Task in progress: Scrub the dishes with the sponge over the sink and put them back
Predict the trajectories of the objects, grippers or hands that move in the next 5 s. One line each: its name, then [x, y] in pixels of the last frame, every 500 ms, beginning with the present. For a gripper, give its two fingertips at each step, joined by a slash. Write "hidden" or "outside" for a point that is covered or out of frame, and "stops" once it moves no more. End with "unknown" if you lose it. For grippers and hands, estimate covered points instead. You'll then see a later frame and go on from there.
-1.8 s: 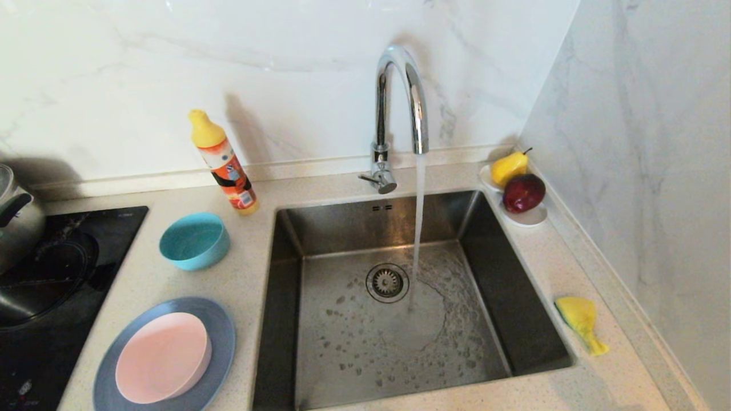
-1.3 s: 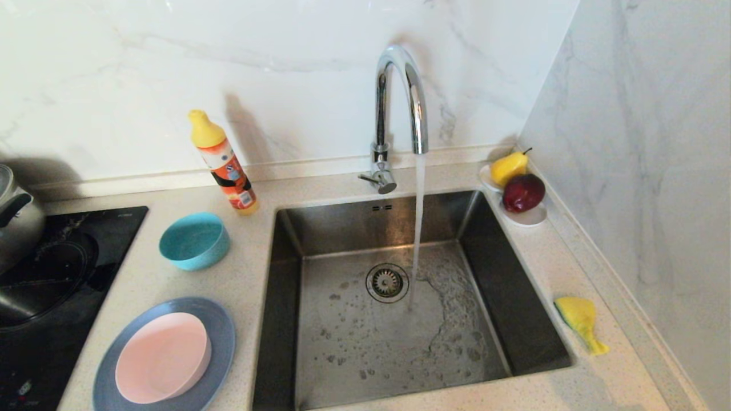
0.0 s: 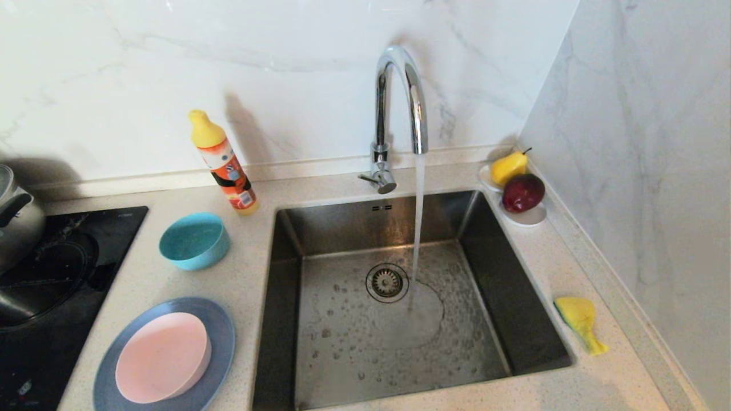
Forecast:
robot's right gripper: outside outside [675, 369]/[676, 368] [630, 381]/[653, 373] [597, 377]/[641, 363] [576, 368]/[626, 354] [566, 348]/[618, 336] [564, 331]/[617, 320] [579, 328]/[607, 323] [596, 329]/[597, 329] [595, 329]/[596, 329]

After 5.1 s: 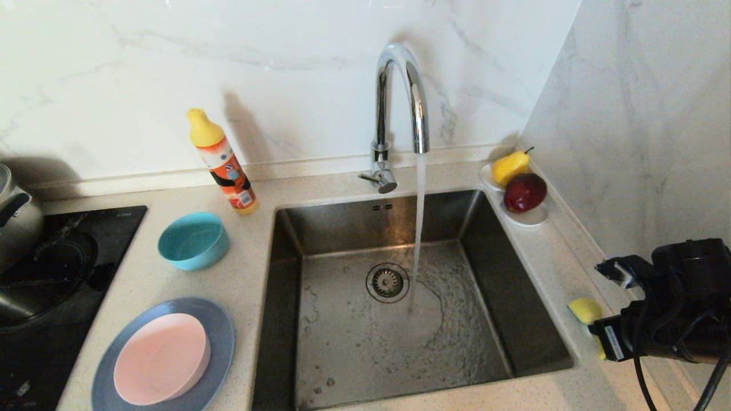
robot's right gripper: [596, 330]/[598, 329] [597, 330]/[599, 330] [592, 335]/[594, 335] [577, 339]/[610, 332] [574, 342]/[621, 332] [575, 351]/[628, 340] [577, 358]/[631, 346] [585, 358]/[623, 350] [602, 354]/[603, 354] [606, 351]/[607, 351] [605, 337]/[606, 336]

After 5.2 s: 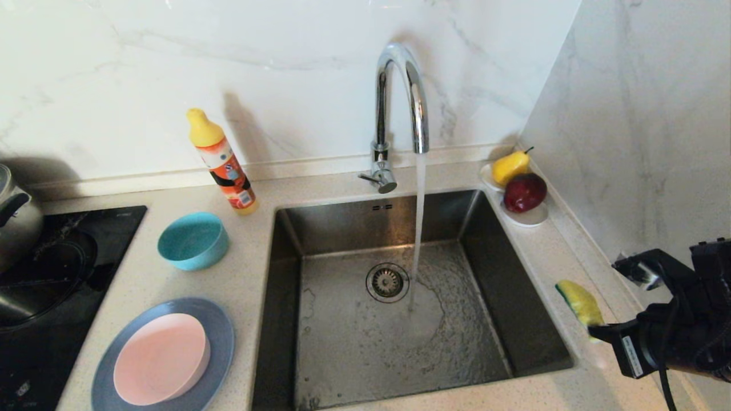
yellow and green sponge: [580, 306] [557, 295] [552, 309] [550, 311] [546, 308] [542, 304] [539, 309] stops
robot's left gripper: outside outside outside outside outside [98, 236]/[99, 235] [120, 236]/[151, 221] [125, 250]/[171, 228] [136, 258]/[185, 233] [141, 264]/[192, 237] [147, 267]/[190, 246]
robot's right gripper: [596, 330]/[597, 330] [570, 317]/[571, 317] [566, 333]/[567, 332] [563, 334]/[564, 334] [558, 326]/[559, 326] [554, 324]/[555, 324] [552, 329]/[552, 328] stops

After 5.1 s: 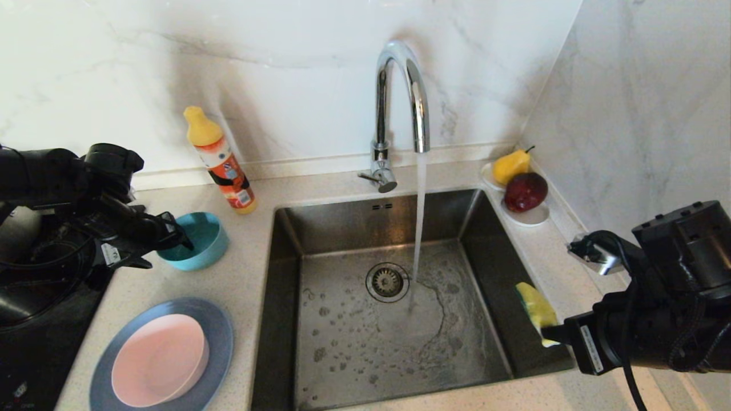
yellow and green sponge: [537, 312] [539, 311] [538, 311] [538, 312] [542, 312] [551, 308] [567, 303] [577, 300] [580, 299] [579, 300] [573, 302]
teal bowl: [194, 241] [183, 243] [148, 212] [112, 172] [174, 168] [305, 216] [381, 245] [406, 251] [415, 253] [411, 253] [387, 240]
robot's left gripper: [149, 266]/[187, 247] [156, 265]/[157, 264] [128, 250]/[129, 249] [74, 192]/[75, 192] [141, 176]/[143, 176] [290, 232]/[291, 231] [357, 259]/[358, 259] [376, 256]/[377, 255] [386, 262]/[387, 261] [386, 263]/[387, 263] [356, 247]/[357, 247]
robot's right gripper: [549, 331]/[550, 331] [550, 331]/[551, 330] [549, 330]/[550, 330] [548, 332]/[549, 332] [553, 331]/[554, 331] [560, 330]/[561, 330] [577, 323]/[578, 323] [587, 319]/[588, 319] [589, 320]/[590, 320] [589, 322]/[590, 321] [581, 324]/[582, 324]

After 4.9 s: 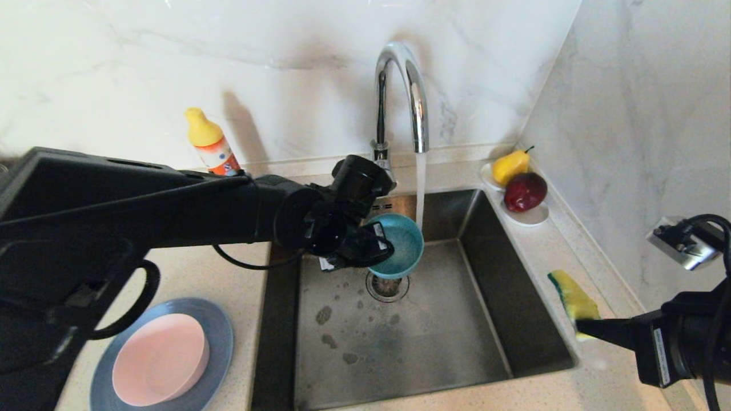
yellow and green sponge: [573, 301] [568, 308] [561, 314] [555, 319] [549, 321] [538, 314] [527, 306] [495, 300] [441, 296] [387, 291] [374, 282]
teal bowl: [392, 245] [354, 203] [332, 149] [320, 118] [312, 116] [311, 183] [310, 251] [317, 286] [333, 285] [350, 284] [351, 285]
robot's left gripper: [362, 254]/[363, 254] [324, 206]/[325, 206] [299, 147]/[300, 146] [289, 111]/[291, 111] [276, 92]/[277, 92] [287, 111]/[289, 111] [294, 236]/[295, 237] [282, 274]/[283, 275] [303, 252]/[304, 252] [320, 260]/[322, 260] [317, 262]/[319, 263]
robot's right gripper: [582, 323]/[583, 323] [578, 328]/[579, 328] [570, 335]/[571, 335] [563, 340]/[564, 340] [561, 344]/[561, 344] [558, 337]/[559, 336] [545, 307]/[546, 306] [510, 327]/[511, 326] [433, 329]/[434, 328] [385, 308]/[387, 307] [379, 295]/[380, 295]

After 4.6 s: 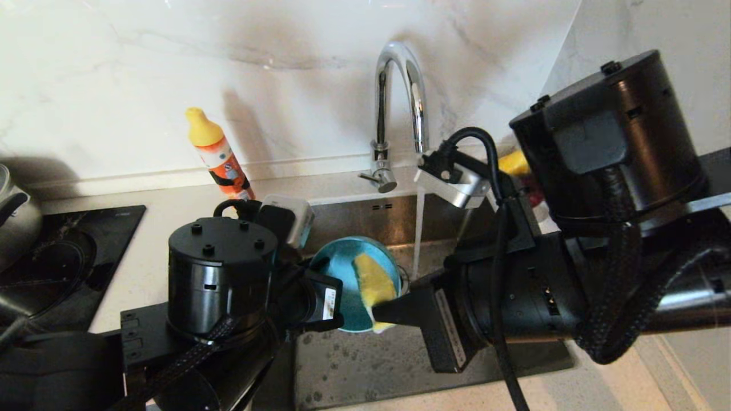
yellow and green sponge: [376, 290] [373, 280] [369, 271] [372, 275] [363, 296] [344, 314] [353, 298] [376, 271] [378, 253] [393, 248] [466, 246]
teal bowl: [353, 284] [351, 285] [349, 288] [347, 286] [347, 280] [347, 276] [345, 276] [343, 274] [342, 273] [336, 266] [358, 269]
robot's left gripper: [320, 261]/[322, 261] [317, 262]/[318, 263] [316, 264]/[318, 265] [314, 267]/[315, 267] [314, 257]/[315, 258] [312, 254]/[314, 254] [311, 254]/[313, 254] [308, 254]/[310, 255] [307, 253]/[309, 253] [302, 247]/[304, 248] [324, 259]/[325, 259]
robot's right gripper: [380, 307]/[381, 307] [379, 290]/[381, 290] [366, 275]/[367, 275] [381, 276]/[382, 276] [380, 318]/[381, 318] [334, 334]/[336, 334] [361, 310]/[362, 309] [397, 270]/[398, 269] [407, 247]/[408, 247] [419, 249]/[420, 249] [470, 252]/[471, 252]

